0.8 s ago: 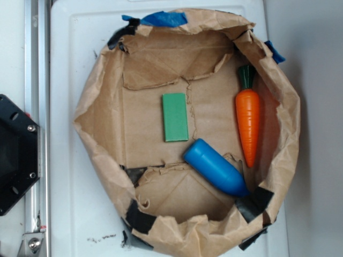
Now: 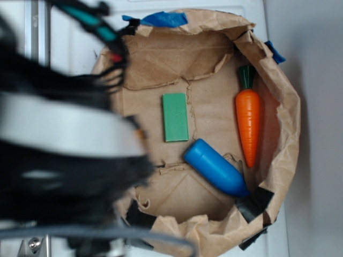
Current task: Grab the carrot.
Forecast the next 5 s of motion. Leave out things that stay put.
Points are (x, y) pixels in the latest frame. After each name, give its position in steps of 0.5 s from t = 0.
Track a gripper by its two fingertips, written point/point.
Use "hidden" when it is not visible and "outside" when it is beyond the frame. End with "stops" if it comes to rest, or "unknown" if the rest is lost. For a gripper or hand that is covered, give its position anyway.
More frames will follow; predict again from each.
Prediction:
robot's right gripper: (95, 128)/(111, 206) (174, 124)/(219, 169) (196, 105)/(243, 137) (203, 90)/(248, 119) (202, 77)/(247, 103) (204, 77)/(248, 102) (212, 79)/(251, 105) (221, 84)/(261, 109) (220, 100)/(262, 119) (219, 105)/(261, 124) (223, 107)/(264, 128)

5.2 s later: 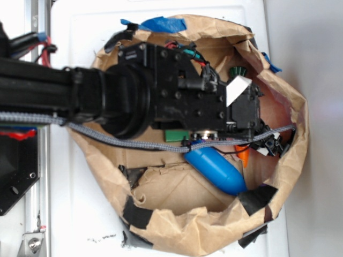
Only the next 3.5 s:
orange toy carrot: (241, 116) (244, 117) (247, 117) (247, 118) (247, 117) (226, 118) (211, 119) (195, 121)
blue plastic bottle: (216, 168) (216, 169) (216, 170) (216, 171) (214, 171) (207, 185) (197, 201) (186, 216)
robot's right gripper: (222, 106)/(264, 128) (223, 105)/(264, 127) (231, 109)/(265, 131) (234, 117)/(262, 138) (232, 119)/(260, 140) (198, 124)/(222, 148) (182, 111)/(206, 140) (178, 106)/(193, 142)

